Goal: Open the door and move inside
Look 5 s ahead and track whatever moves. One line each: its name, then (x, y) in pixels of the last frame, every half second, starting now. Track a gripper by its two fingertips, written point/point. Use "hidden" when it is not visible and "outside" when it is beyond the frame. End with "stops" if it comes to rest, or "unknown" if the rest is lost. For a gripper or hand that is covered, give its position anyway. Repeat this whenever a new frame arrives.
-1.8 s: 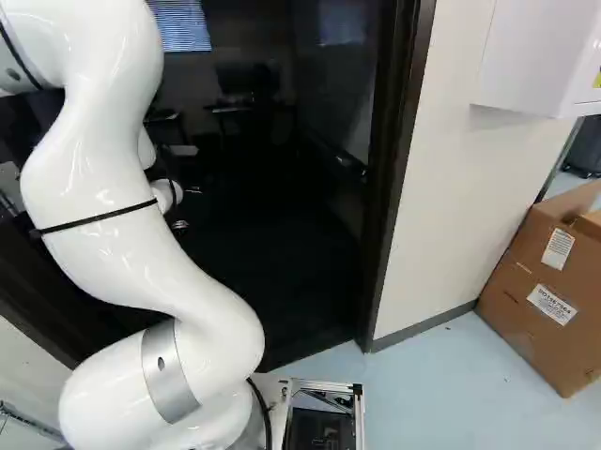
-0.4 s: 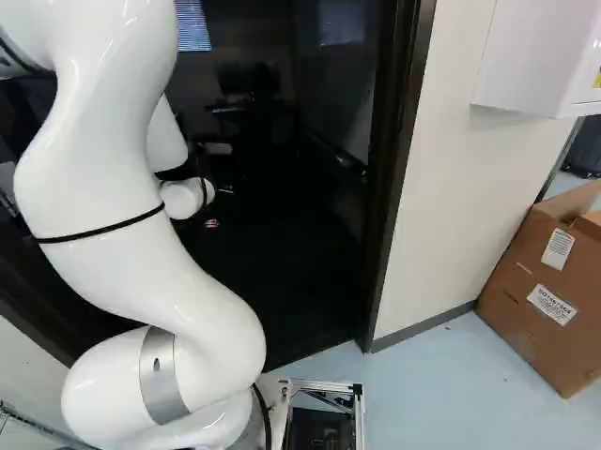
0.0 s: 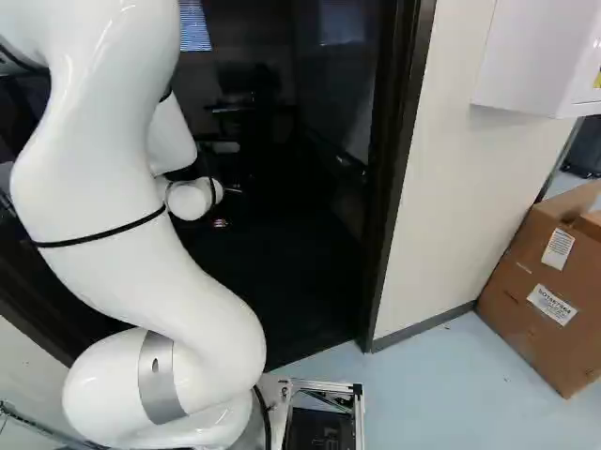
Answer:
black robot gripper: (224, 171)/(251, 173) (232, 170)/(258, 173) (239, 169)/(266, 172) (247, 169)/(273, 172) stops

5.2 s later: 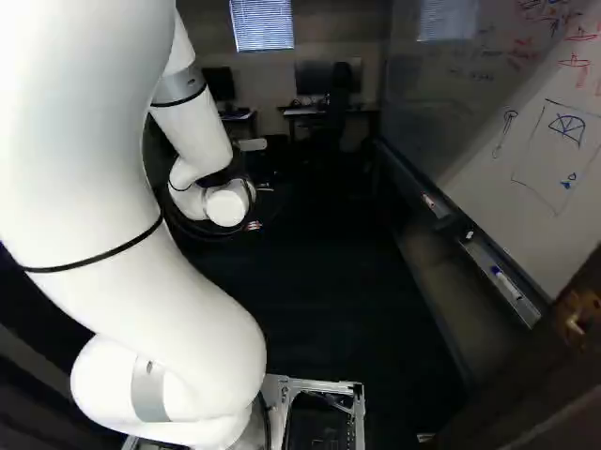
black robot gripper: (251, 170)/(277, 172) (251, 170)/(277, 172) (251, 170)/(277, 172) (251, 170)/(277, 172) (251, 170)/(277, 172) (251, 170)/(277, 172) (251, 170)/(277, 172) (251, 170)/(277, 173) (252, 174)/(279, 177) (254, 180)/(283, 183) (257, 193)/(287, 195)

